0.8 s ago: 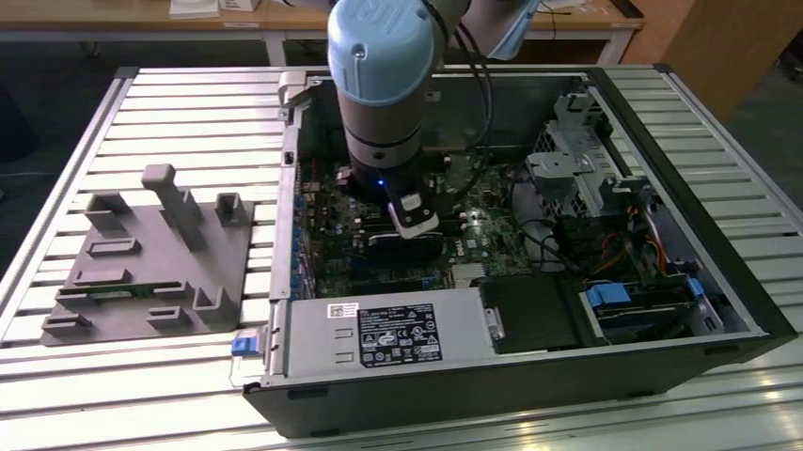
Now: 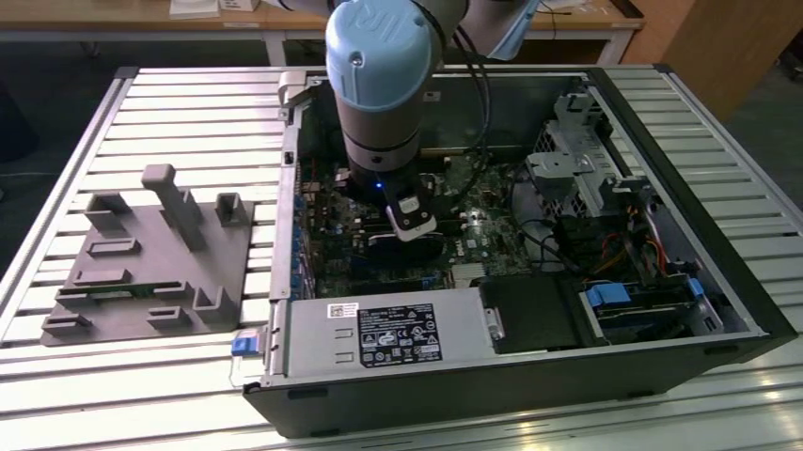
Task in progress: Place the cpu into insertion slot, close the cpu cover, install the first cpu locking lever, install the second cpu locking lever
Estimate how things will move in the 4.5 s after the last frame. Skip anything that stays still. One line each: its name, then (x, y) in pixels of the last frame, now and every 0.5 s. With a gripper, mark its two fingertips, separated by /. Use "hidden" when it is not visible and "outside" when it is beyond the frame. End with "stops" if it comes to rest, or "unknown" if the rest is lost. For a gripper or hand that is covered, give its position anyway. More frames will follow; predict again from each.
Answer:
gripper: (387, 217)/(387, 217) (387, 213)/(387, 213) (388, 205)/(387, 205) (392, 209)/(392, 209) (405, 208)/(405, 208) (413, 206)/(413, 206) (416, 203)/(416, 203) (417, 196)/(417, 196) stops

